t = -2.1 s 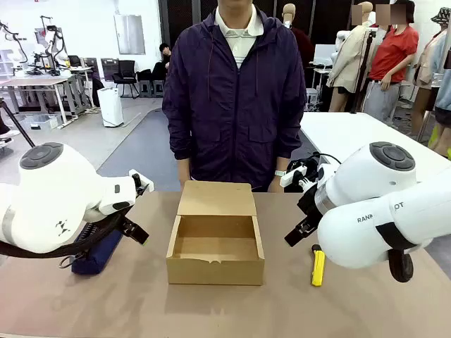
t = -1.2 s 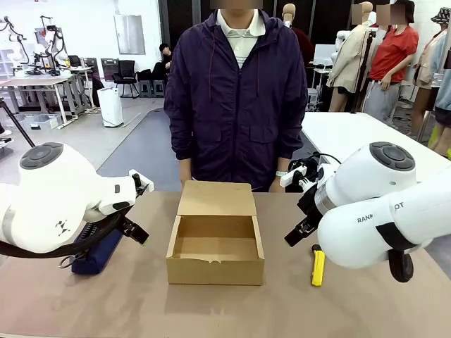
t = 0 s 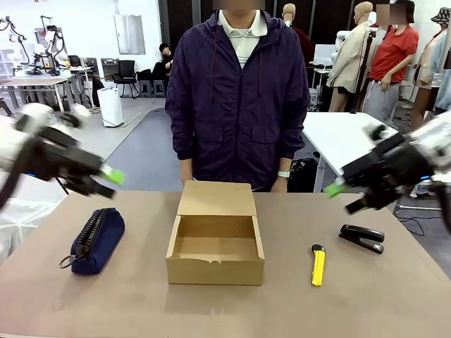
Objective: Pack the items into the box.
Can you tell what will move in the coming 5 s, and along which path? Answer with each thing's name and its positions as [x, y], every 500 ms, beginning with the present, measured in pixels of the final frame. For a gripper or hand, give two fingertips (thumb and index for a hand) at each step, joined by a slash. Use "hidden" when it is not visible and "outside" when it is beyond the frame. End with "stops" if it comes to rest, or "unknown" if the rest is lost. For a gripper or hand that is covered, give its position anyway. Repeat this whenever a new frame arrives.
hand on the left: [190, 190]/[187, 198] [191, 188]/[189, 196] [193, 185]/[190, 194] [184, 189]/[180, 196] [179, 190]/[174, 197] [180, 191]/[176, 198] [186, 190]/[182, 198] [194, 189]/[190, 197] [197, 191]/[194, 198] [200, 191]/[197, 199] [201, 192]/[197, 199]
hand on the right: [271, 192]/[274, 200] [281, 190]/[287, 196] [323, 188]/[339, 197] [325, 196]/[345, 208] [324, 197]/[346, 209] [325, 198]/[347, 210] [312, 193]/[326, 203] [276, 178]/[271, 183] [279, 190]/[281, 197] [281, 194]/[284, 201] [281, 195]/[283, 202]
robot's left gripper: [114, 176]/[108, 190] outside outside stops
robot's right gripper: [355, 211]/[336, 191] outside outside outside outside [418, 212]/[388, 194] [413, 215]/[381, 211] [401, 226]/[371, 225] [389, 228]/[361, 226] [376, 220]/[359, 229] [373, 218]/[360, 229]

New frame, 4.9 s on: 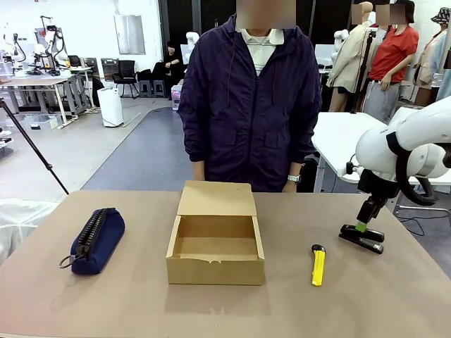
black stapler: [362, 238] [362, 238] [362, 238] [362, 238] [363, 237] [371, 231] [406, 208] [425, 207] [379, 183] [280, 172] [221, 196]
hand on the left: [203, 192]/[199, 199] [193, 192]/[190, 199] stops
hand on the right: [283, 195]/[285, 202] [273, 195]/[276, 202] [271, 194]/[273, 201] stops
robot's right gripper: [373, 217]/[360, 229] [369, 226]/[358, 238] [367, 232]/[357, 245] [365, 236]/[359, 244] [364, 237]/[360, 242] [366, 234]/[363, 238] [415, 210]/[412, 212] [427, 215]/[424, 216] [400, 198]/[398, 200] [272, 173]/[271, 177] [224, 199]/[224, 204]

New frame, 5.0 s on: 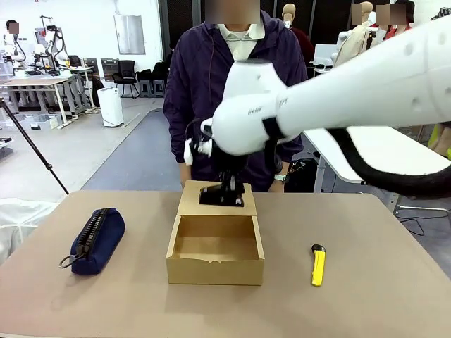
black stapler: [221, 196] [215, 235] [216, 247] [218, 251] stops
hand on the right: [269, 194]/[272, 201] [269, 194]/[272, 201] [270, 194]/[273, 201] [271, 194]/[274, 201] [271, 194]/[274, 201] [272, 194]/[275, 201] [271, 194]/[274, 201] [272, 194]/[275, 201] [274, 193]/[277, 200] [276, 193]/[280, 199] [284, 201]/[294, 211]
robot's right gripper: [224, 199]/[224, 204] [216, 244]/[216, 248] [218, 244]/[217, 248] [220, 237]/[217, 250] [222, 229]/[217, 250] [233, 212]/[227, 231] [326, 185]/[312, 182] [413, 212]/[412, 183] [409, 198]/[416, 164] [414, 206]/[422, 170] [415, 204]/[423, 169]

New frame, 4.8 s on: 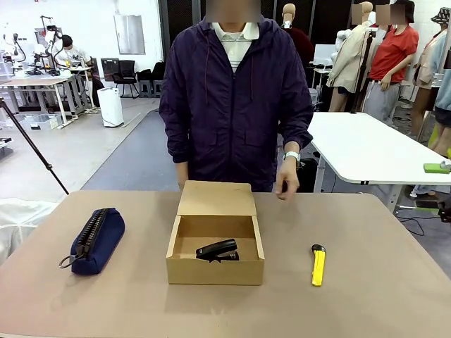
hand on the left: [187, 191]/[184, 199] [180, 192]/[175, 199] [175, 192]/[171, 199] [176, 192]/[171, 199] [180, 191]/[175, 199] [184, 191]/[179, 199] [187, 190]/[183, 198] stops
hand on the right: [278, 193]/[281, 199] [292, 213]/[312, 229] [295, 213]/[315, 229] [290, 209]/[310, 224] [285, 205]/[301, 218] [280, 200]/[292, 212] [276, 196]/[283, 205] [271, 192]/[273, 199] stops
robot's right gripper: [415, 204]/[423, 169] [415, 204]/[423, 169] [404, 207]/[405, 173] [323, 227]/[295, 206] [324, 241]/[290, 228] [324, 241]/[290, 228] [335, 246]/[299, 237] [355, 268]/[318, 266] [350, 272]/[314, 266] [338, 267]/[306, 254] [333, 268]/[302, 254]

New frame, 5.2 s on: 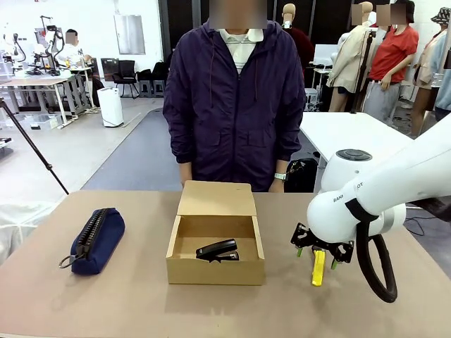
yellow utility knife: [319, 265] [318, 264] [319, 261] [323, 254] [342, 225] [339, 228] [274, 201] [218, 204] [208, 220] [219, 229] [224, 246]
robot's right gripper: [331, 267]/[301, 255] [326, 268]/[309, 262] [322, 267]/[313, 263] [324, 262]/[315, 259] [345, 226]/[334, 224] [344, 229]/[333, 227] [281, 189]/[272, 190] [205, 196]/[200, 201] [223, 231]/[221, 237] [221, 228]/[219, 234] [223, 224]/[219, 234]

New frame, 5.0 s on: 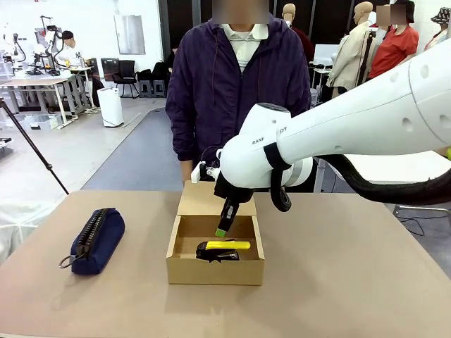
hand on the left: [192, 190]/[188, 198] [192, 189]/[188, 197] [192, 189]/[188, 197] [191, 188]/[188, 196] [190, 188]/[187, 196] [193, 187]/[189, 195] [199, 167]/[193, 172] [201, 98]/[189, 85] [208, 160]/[198, 163] [214, 193]/[204, 205] [215, 184]/[207, 195]
hand on the right: [271, 194]/[273, 201] [270, 194]/[273, 201] [269, 194]/[272, 201] [267, 193]/[270, 201] [265, 192]/[268, 200] [265, 191]/[268, 198] [258, 171]/[264, 173] [238, 99]/[254, 87] [228, 161]/[240, 166] [221, 192]/[231, 207] [221, 182]/[230, 196]
robot's left gripper: outside outside outside outside outside outside outside outside outside outside [41, 179]/[38, 204]
robot's right gripper: [223, 224]/[219, 234] [226, 215]/[217, 234] [229, 214]/[217, 232] [274, 199]/[257, 195] [361, 190]/[354, 161] [373, 178]/[370, 144] [373, 180]/[369, 147] [374, 180]/[370, 147] [374, 180]/[370, 147] [372, 180]/[368, 147] [317, 184]/[307, 156]

